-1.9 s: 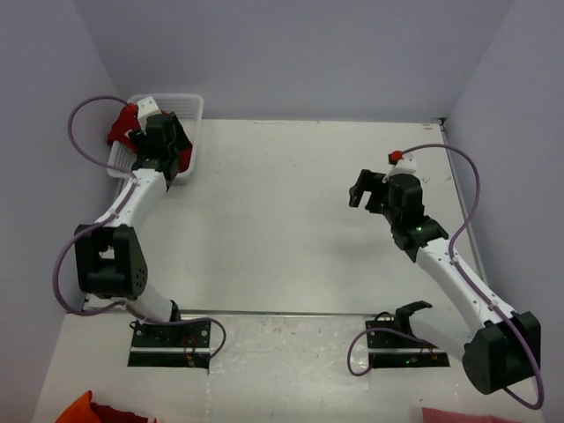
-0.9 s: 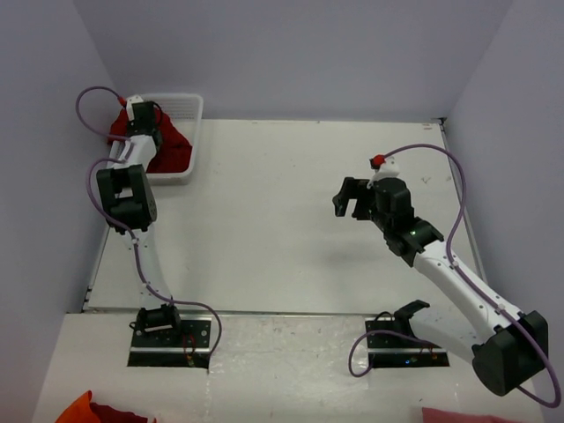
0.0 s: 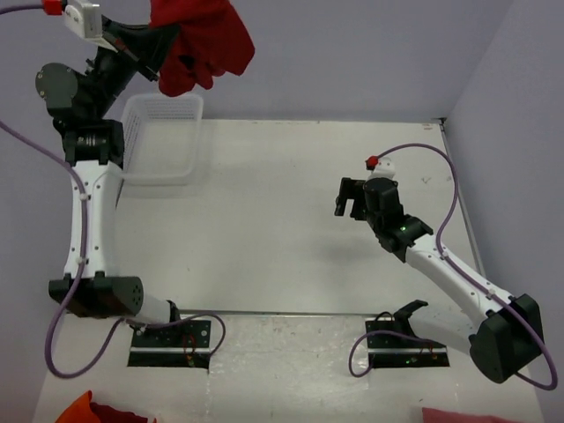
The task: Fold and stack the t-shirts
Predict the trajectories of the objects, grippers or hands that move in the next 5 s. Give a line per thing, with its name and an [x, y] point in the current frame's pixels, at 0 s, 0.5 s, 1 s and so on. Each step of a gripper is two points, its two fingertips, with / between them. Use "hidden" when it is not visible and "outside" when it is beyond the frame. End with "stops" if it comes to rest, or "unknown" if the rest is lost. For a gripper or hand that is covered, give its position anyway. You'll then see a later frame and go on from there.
dark red t-shirt: [199, 37] [265, 216] [269, 263] [269, 263] [269, 263] [269, 261] [290, 237] [306, 219] stops
robot's left gripper: [174, 25]/[174, 25] [249, 136]/[259, 141] [244, 143]/[265, 143] [226, 203]/[248, 201] [223, 208]/[245, 205] [221, 209]/[244, 207] [220, 211]/[243, 209] [230, 221]/[252, 219] [233, 221]/[254, 219] [234, 237]/[256, 235] [245, 260]/[267, 261]
robot's right gripper: [338, 199]/[368, 200] [341, 186]/[372, 188] [309, 217]/[337, 212] [296, 225]/[317, 221] [283, 207]/[302, 203] [293, 210]/[293, 210] [330, 171]/[330, 171] [349, 198]/[360, 199] [323, 185]/[345, 185] [335, 192]/[358, 193] [345, 195]/[366, 197]

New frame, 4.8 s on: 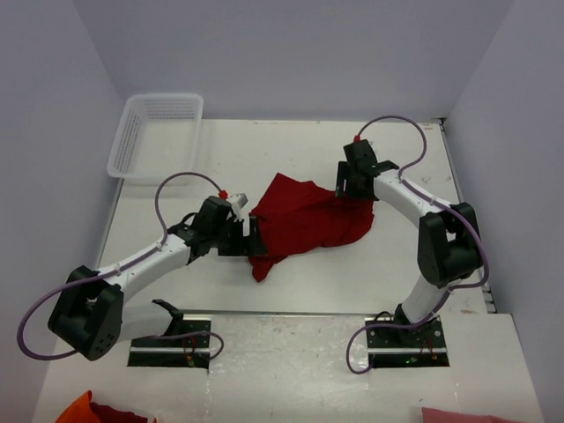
dark red t-shirt: [306, 219] [306, 219] [307, 219] [313, 208] [330, 168] [304, 170] [309, 187] [345, 193] [323, 180] [315, 174] [315, 174]
robot's left gripper: [244, 251]/[266, 251] [242, 265]/[265, 264] [261, 265]/[261, 265] [241, 213]/[241, 213] [192, 181]/[192, 181] [134, 130]/[134, 130] [130, 124]/[130, 124] [217, 121]/[217, 121] [204, 118]/[227, 121] [216, 138]/[247, 140] [239, 190]/[265, 194]
robot's right gripper: [343, 195]/[365, 197] [345, 198]/[360, 200] [350, 196]/[350, 196] [367, 162]/[367, 162] [427, 106]/[427, 106] [454, 102]/[454, 102] [472, 120]/[472, 120] [421, 97]/[421, 97] [375, 105]/[393, 105] [392, 123]/[424, 132] [378, 168]/[408, 177]

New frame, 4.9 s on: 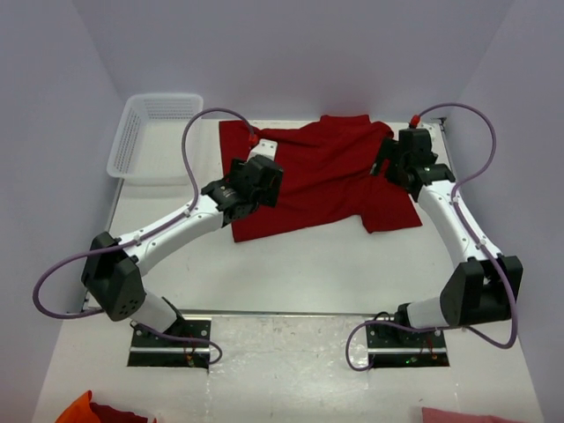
robot's left gripper: [243, 186]/[270, 192] [228, 224]/[249, 226] [232, 238]/[250, 240] [234, 239]/[245, 240] [233, 238]/[238, 238] [224, 235]/[241, 235] [230, 235]/[248, 235] [226, 239]/[239, 237] [235, 236]/[245, 234] [239, 234]/[239, 234] [209, 230]/[209, 230]
robot's right gripper: [378, 169]/[407, 179] [380, 165]/[411, 174] [379, 167]/[409, 176] [380, 166]/[410, 176] [380, 166]/[410, 176] [377, 168]/[407, 178] [377, 169]/[406, 178] [376, 170]/[405, 179] [375, 171]/[405, 180] [374, 171]/[404, 180] [373, 187]/[401, 199]

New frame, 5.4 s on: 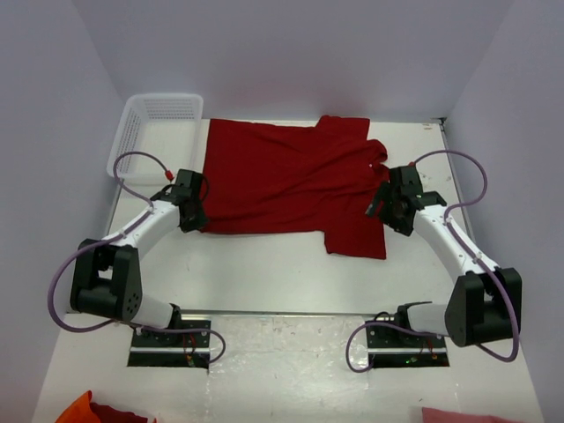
dark red t-shirt: [299, 182] [299, 181] [297, 181] [293, 182] [293, 182] [293, 182] [293, 182] [292, 174] [302, 166] [319, 164] [325, 160]
robot's left gripper: [199, 227]/[199, 227] [200, 222]/[200, 222] [192, 221]/[192, 221] [190, 220]/[190, 220] [190, 219]/[190, 219] [189, 219]/[189, 219] [188, 218]/[188, 218] [186, 210]/[186, 210] [175, 176]/[175, 176] [170, 133]/[170, 133] [158, 85]/[158, 85]
robot's right gripper: [371, 216]/[394, 228] [375, 240]/[392, 251] [375, 248]/[388, 257] [361, 252]/[373, 258] [361, 254]/[373, 262] [363, 260]/[372, 267] [364, 261]/[365, 262] [374, 216]/[374, 216] [399, 140]/[399, 140] [447, 93]/[447, 93] [530, 91]/[530, 91]

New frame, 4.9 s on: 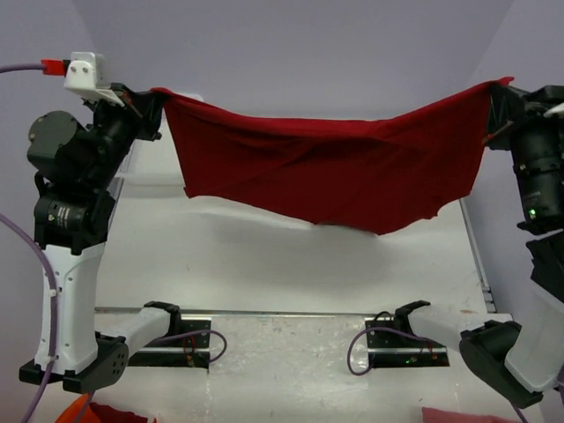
dark red t-shirt: [328, 160] [318, 158] [309, 155] [314, 163] [319, 172] [324, 180] [324, 182] stops
robot's left gripper: [163, 90]/[163, 90] [133, 77]/[133, 77] [202, 29]/[202, 29] [189, 14]/[189, 14] [218, 118]/[218, 118] [225, 180]/[225, 180] [215, 189]/[217, 188] [222, 188]/[223, 188] [241, 235]/[248, 235] [237, 243]/[246, 242] [237, 246]/[246, 246]
robot's right gripper: [501, 82]/[501, 82] outside outside outside [411, 137]/[411, 137] [411, 176]/[411, 176] [410, 181]/[410, 181] [414, 162]/[414, 162] [404, 174]/[404, 174] [401, 175]/[401, 175] [399, 176]/[399, 176]

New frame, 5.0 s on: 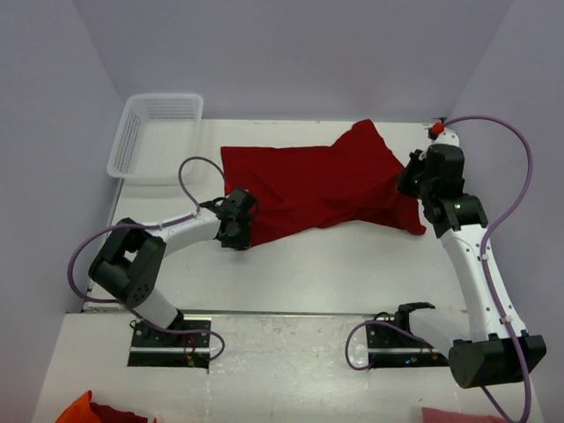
dark red t-shirt: [322, 186] [322, 186] [324, 183] [333, 143] [328, 164] [313, 151] [322, 51] [321, 102] [327, 173] [337, 159] [319, 102]
robot's left gripper: [237, 246]/[246, 246] [248, 244]/[248, 244] [240, 208]/[240, 208] [204, 93]/[204, 93] [136, 54]/[136, 54] [192, 10]/[192, 10] outside [221, 107]/[221, 107] [204, 172]/[204, 172] [190, 103]/[190, 103] [166, 18]/[166, 18]
robot's right gripper: [399, 176]/[399, 176] [399, 176]/[399, 176] [404, 167]/[404, 167] [468, 86]/[468, 86] [536, 103]/[536, 103] outside outside [413, 125]/[413, 125] [407, 184]/[407, 184] [454, 89]/[454, 89] [523, 19]/[523, 19]

